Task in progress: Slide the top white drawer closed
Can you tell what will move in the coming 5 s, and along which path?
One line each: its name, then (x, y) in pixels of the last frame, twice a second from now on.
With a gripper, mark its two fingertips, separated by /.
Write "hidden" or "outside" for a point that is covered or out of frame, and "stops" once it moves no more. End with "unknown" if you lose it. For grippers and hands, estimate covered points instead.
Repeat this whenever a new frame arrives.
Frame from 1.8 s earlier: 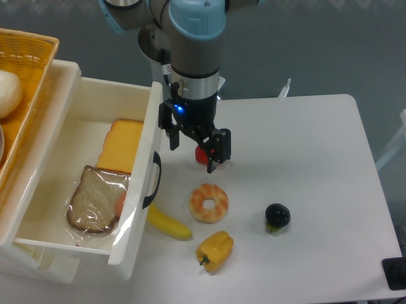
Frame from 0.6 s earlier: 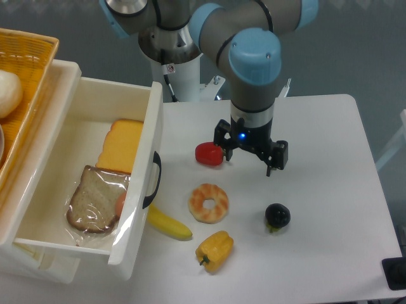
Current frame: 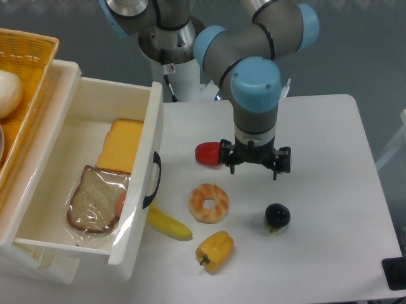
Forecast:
gripper: (275, 174)/(236, 169) (261, 184)/(223, 182) (236, 197)/(199, 193) (221, 204)/(184, 200) (210, 208)/(174, 203) (206, 207)/(171, 202) (205, 208)/(169, 202) (204, 208)/(168, 202) (202, 208)/(166, 202) (200, 208)/(165, 201) (196, 207)/(161, 200)

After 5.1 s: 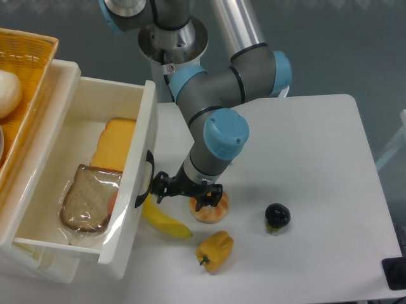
white drawer with black handle: (84, 173) (79, 173) (69, 172) (59, 172) (52, 171) (43, 169) (35, 167) (30, 166) stops
wrapped bread slice: (90, 199) (84, 198) (72, 197) (60, 196) (51, 195) (41, 193) hidden hidden hidden hidden hidden
orange cheese slice: (116, 146) (111, 145) (100, 144) (90, 143) (81, 142) (71, 140) (62, 139) hidden hidden hidden hidden
gripper: (196, 207)/(160, 200) (191, 206)/(155, 198) (181, 206)/(144, 197) (168, 205)/(131, 194) (159, 206)/(122, 194) (150, 206)/(113, 193) (140, 206)/(104, 191) (132, 205)/(96, 190) (129, 205)/(93, 189) (132, 207)/(96, 191) (169, 214)/(136, 191)

